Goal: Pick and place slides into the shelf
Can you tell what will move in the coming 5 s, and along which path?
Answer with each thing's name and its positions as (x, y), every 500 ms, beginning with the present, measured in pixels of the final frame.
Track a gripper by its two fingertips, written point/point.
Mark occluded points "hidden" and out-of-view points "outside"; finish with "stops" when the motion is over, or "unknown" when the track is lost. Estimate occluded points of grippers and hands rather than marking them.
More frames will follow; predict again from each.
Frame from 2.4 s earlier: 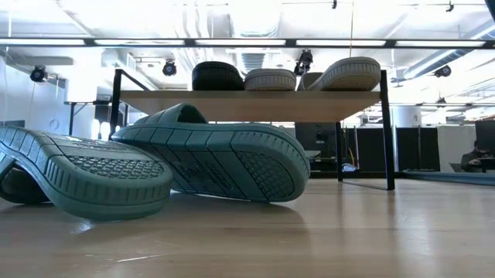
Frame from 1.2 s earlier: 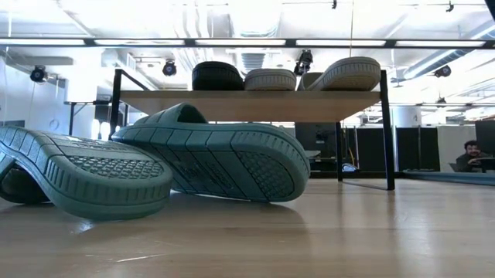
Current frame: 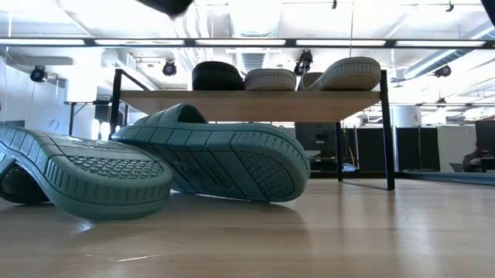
black slide: (166, 2) (174, 8) (176, 31) (175, 54) (176, 62) (176, 69) (166, 71) (166, 71) (166, 71) (187, 73) (197, 76)
black slide: (217, 77) (217, 77) (217, 77) (219, 77) (222, 77) (226, 76) (227, 76) (227, 76) (227, 76) (248, 74) (255, 77)
beige slide: (270, 80) (270, 80) (270, 80) (271, 80) (275, 80) (278, 80) (279, 79) (279, 79) (279, 79) (302, 79) (308, 80)
beige slide: (342, 76) (342, 76) (342, 76) (343, 76) (347, 76) (351, 76) (352, 75) (352, 75) (352, 75) (366, 74) (370, 75)
wooden shelf with black frame: (251, 116) (251, 116) (251, 116) (252, 116) (256, 116) (259, 116) (260, 115) (260, 115) (260, 115) (274, 115) (282, 116)
green slide: (211, 156) (211, 156) (211, 156) (211, 156) (211, 156) (211, 156) (211, 156) (211, 156) (211, 156) (219, 158) (222, 173)
robot's left gripper: outside outside outside outside outside outside (119, 9)/outside (130, 42)/(130, 36) (153, 70)/(153, 70) (175, 84)/(175, 84) (178, 91)/(178, 91)
robot's right gripper: outside outside (201, 21)/(201, 22) (194, 56)/(195, 56) (205, 76)/(205, 76) (207, 74)/(207, 74) (197, 77)/(205, 75) (219, 33)/(229, 32) (259, 16)/(259, 16) (263, 28)/(263, 28) (264, 31)/(264, 31)

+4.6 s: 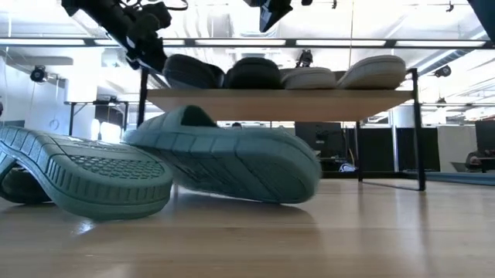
black slide: (193, 73) (198, 77) (210, 80) (222, 83) (221, 85) (221, 84) (226, 83) (235, 81) (244, 79) (249, 78) (250, 78)
black slide: (253, 74) (255, 78) (265, 80) (275, 82) (275, 83) (275, 83) (281, 83) (291, 81) (302, 80) (308, 79) (309, 79)
beige slide: (308, 79) (308, 81) (317, 82) (326, 83) (325, 84) (325, 84) (332, 84) (344, 83) (355, 82) (362, 81) (364, 81)
beige slide: (370, 74) (370, 75) (379, 76) (390, 76) (387, 77) (386, 77) (394, 77) (408, 76) (422, 75) (429, 74) (431, 74)
wooden shelf with black frame: (278, 115) (283, 116) (294, 117) (306, 117) (305, 118) (305, 118) (311, 118) (321, 118) (330, 117) (337, 117) (338, 117)
green slide: (221, 159) (222, 177) stops
robot's left gripper: (178, 79)/(178, 79) (179, 89)/(179, 89) (198, 90)/(198, 90) (202, 102)/(202, 102) (189, 87)/(189, 87) (188, 115)/(188, 115) (200, 99)/(200, 99) (204, 95)/(204, 95) (208, 91)/(208, 91) (208, 88)/(208, 88) (203, 77)/(204, 73)
robot's right gripper: (263, 30)/(263, 30) (265, 32)/(266, 32) (268, 37)/(268, 37) (268, 40)/(268, 40) (243, 55)/(244, 55) (224, 88)/(224, 89) (247, 104)/(247, 105) (237, 67)/(237, 67) (219, 88)/(220, 89) (227, 95)/(227, 96) (227, 96)/(227, 96)

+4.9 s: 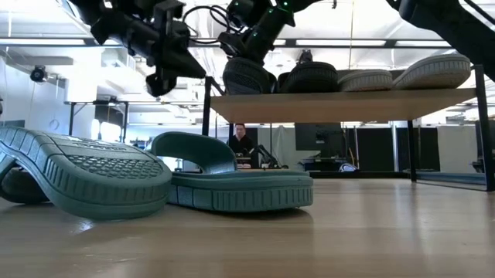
beige slide: (364, 81) (364, 81) (364, 81) (367, 81) (367, 81) (367, 80) (368, 76) (367, 71) stops
beige slide: (431, 74) (431, 74) (431, 74) (435, 73) (435, 73) (437, 71) (443, 64) (449, 56) stops
wooden shelf with black frame: (338, 117) (338, 117) (338, 117) (342, 117) (343, 117) (347, 116) (353, 114) (359, 110) stops
robot's left gripper: (203, 73)/(203, 73) (208, 85)/(214, 68) (215, 92)/(219, 82) (222, 89)/(222, 88) (222, 90)/(223, 88) (223, 90)/(223, 88) (219, 91)/(219, 91) (220, 89)/(220, 86) (211, 83)/(212, 79) (203, 82)/(204, 79) (206, 76)/(207, 73)
robot's right gripper: (227, 96)/(227, 96) (227, 96)/(227, 96) (227, 96)/(227, 96) (230, 91)/(230, 91) (229, 88)/(229, 88) (236, 97)/(236, 97) (244, 103)/(244, 103) (240, 92)/(240, 92) (270, 71)/(270, 71) (305, 57)/(305, 57) (323, 36)/(323, 36)

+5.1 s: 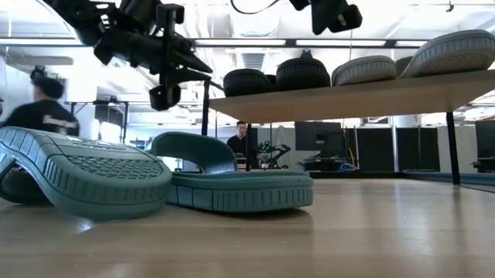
black slide: (249, 83) (253, 83) (253, 83) (253, 83) (249, 84) (224, 87) (200, 88) (177, 89) (183, 89) (190, 90) (197, 89)
black slide: (303, 75) (307, 75) (307, 75) (307, 75) (302, 76) (272, 80) (247, 81) (222, 82) (227, 82) (237, 87) (245, 88)
beige slide: (364, 71) (368, 71) (368, 71) (369, 71) (364, 70) (333, 72) (305, 76) (277, 79) (283, 79) (287, 87) (293, 90)
beige slide: (446, 56) (452, 56) (452, 56) (452, 55) (447, 54) (405, 59) (373, 62) (341, 65) (346, 65) (344, 82) (348, 87)
wooden shelf with black frame: (357, 110) (361, 110) (361, 110) (362, 110) (359, 109) (328, 109) (300, 111) (272, 112) (278, 112) (268, 119) (270, 121)
robot's left gripper: (209, 75)/(209, 71) (211, 79)/(212, 74) (209, 89)/(213, 70) (219, 93)/(222, 79) (222, 86)/(223, 84) (197, 94)/(197, 93) (168, 95)/(168, 94) (155, 98)/(156, 97) (162, 102)/(162, 101) (162, 99)/(162, 98) (166, 91)/(168, 86)
robot's right gripper: (317, 33)/(317, 33) (327, 44)/(328, 44) (326, 46)/(326, 46) (323, 46)/(328, 50) (323, 48)/(327, 51) (323, 52)/(327, 54) (347, 76)/(347, 76) (415, 95)/(415, 95) (392, 109)/(392, 109) (356, 106)/(356, 106) (345, 101)/(345, 101)

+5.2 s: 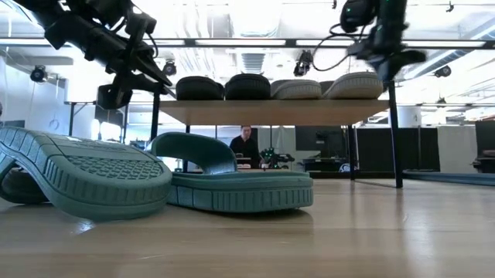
robot's left gripper: (166, 91)/(168, 86) (165, 92)/(167, 87) (165, 92)/(167, 87) (163, 94)/(166, 86) (147, 108)/(161, 84) (121, 72)/(125, 36) (116, 74)/(118, 57) (111, 73)/(112, 56) (58, 12)/outside outside outside
robot's right gripper: (378, 95)/(378, 95) (412, 69)/(412, 69) (391, 92)/(391, 92) (394, 89)/(394, 89) (394, 89)/(394, 89) (389, 50)/(389, 50) (407, 81)/(407, 81) (387, 84)/(387, 84) outside outside outside

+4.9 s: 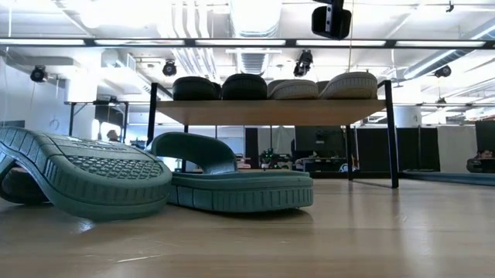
green slide: (222, 181) (223, 181) (224, 181) (224, 181) (224, 181) (224, 181) (224, 181) (224, 181) (212, 175) (210, 175) (207, 175)
green slide: (73, 171) (96, 136) (116, 149) (119, 154) (117, 145) (105, 151) (103, 154) (103, 154) (108, 155) (109, 155) (113, 156)
robot's left gripper: outside (70, 142)/(70, 142) (112, 65)/(112, 65) (85, 61)/(85, 61) (150, 122)/(150, 122) (77, 165)/(77, 165) (33, 144)/(33, 143) outside outside outside outside
robot's right gripper: outside (291, 3)/(291, 3) (288, 10)/(288, 10) (294, 18)/(294, 18) (296, 20)/(296, 20) (305, 26)/(305, 27) (320, 35)/(320, 40) (222, 122)/(226, 121) (199, 143)/(209, 131) (200, 170)/(199, 152) (189, 157)/(189, 151)

